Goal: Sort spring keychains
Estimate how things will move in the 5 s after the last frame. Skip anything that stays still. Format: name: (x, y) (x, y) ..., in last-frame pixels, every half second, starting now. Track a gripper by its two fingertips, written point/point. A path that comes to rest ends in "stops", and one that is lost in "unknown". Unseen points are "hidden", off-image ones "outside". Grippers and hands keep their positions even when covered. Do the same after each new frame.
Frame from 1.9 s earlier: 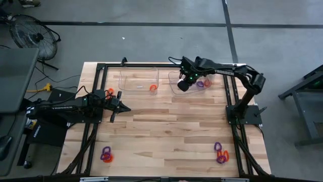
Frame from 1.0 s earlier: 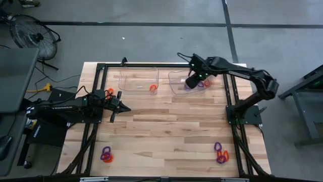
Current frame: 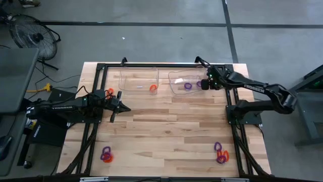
clear plastic container: (190, 82) (187, 82) (184, 82) stops
purple spring keychain: (188, 86) (185, 86) (182, 86) stops
purple spring keychain: (200, 84) (198, 84) (195, 85) stops
robot's right gripper: (210, 86)/(210, 86) (201, 88)/(201, 88) (200, 89)/(200, 89) (206, 89)/(206, 89) (209, 87)/(209, 86) (207, 89)/(207, 86) (206, 87)/(207, 83) (209, 86)/(210, 82) (209, 90)/(211, 85) (207, 90)/(208, 85) (206, 90)/(207, 85)

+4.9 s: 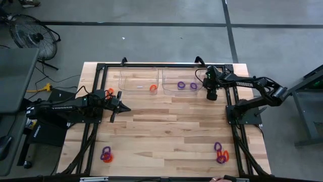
orange spring keychain: hidden hidden hidden hidden hidden (203, 90) hidden hidden hidden hidden (197, 72)
robot's right gripper: (206, 90)/(207, 85) (206, 90)/(207, 85) (204, 90)/(204, 85) (202, 88)/(202, 83) (203, 92)/(205, 88) (202, 101)/(203, 97) (204, 99)/(204, 98) (206, 99)/(206, 99) (207, 97)/(207, 97) (208, 88)/(208, 88) (192, 67)/(192, 67)

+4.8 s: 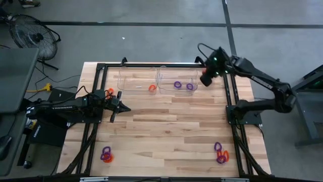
orange spring keychain: (205, 72) (185, 73) (165, 73) (151, 76) (151, 79) (146, 87) stops
robot's right gripper: (202, 75)/(202, 75) (175, 64)/(175, 64) (156, 71)/(156, 71) (150, 80)/(150, 80) (150, 81)/(150, 78) (149, 80)/(150, 77) (171, 89)/(172, 85) (190, 112)/(191, 108) (204, 129)/(207, 127) (207, 139)/(211, 138) (213, 145)/(217, 144)

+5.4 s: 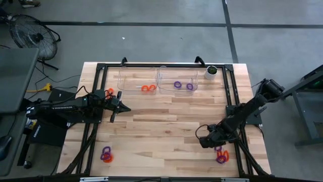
purple spring keychain: (218, 147) (218, 147) (218, 148) (218, 148) (218, 148) hidden hidden hidden hidden (185, 82) hidden
robot's right gripper: (212, 148)/(216, 148) (212, 149)/(216, 148) (215, 147)/(219, 146) (214, 147)/(219, 146) (212, 149)/(217, 148) (214, 148)/(215, 148) (213, 143)/(213, 143) (205, 121)/(205, 121) (196, 101)/(196, 101) (183, 84)/(183, 84) (180, 82)/(180, 82)

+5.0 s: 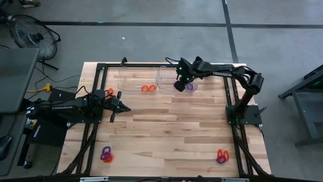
purple spring keychain: hidden (178, 79) (180, 86) stops
robot's right gripper: (180, 82)/(180, 82) (179, 85)/(180, 85) (181, 85)/(184, 82) (190, 89)/(193, 86) (205, 104)/(209, 101) (209, 123)/(214, 120) (212, 145)/(217, 144) (217, 152)/(222, 151) (216, 156)/(220, 154) stops

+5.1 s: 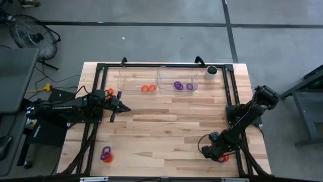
purple spring keychain: (221, 159) (221, 158) (216, 146) (215, 143) stops
orange spring keychain: (221, 156) (220, 156) hidden hidden hidden (161, 89) (149, 81) (146, 88) stops
robot's right gripper: (215, 154)/(218, 153) (215, 150)/(215, 150) (210, 137)/(210, 137) (197, 121)/(197, 121) (179, 106)/(179, 106) (159, 90)/(159, 90) (147, 82)/(147, 82) (146, 84)/(147, 81) (151, 83)/(152, 78) (165, 88)/(167, 84) (182, 103)/(185, 100)

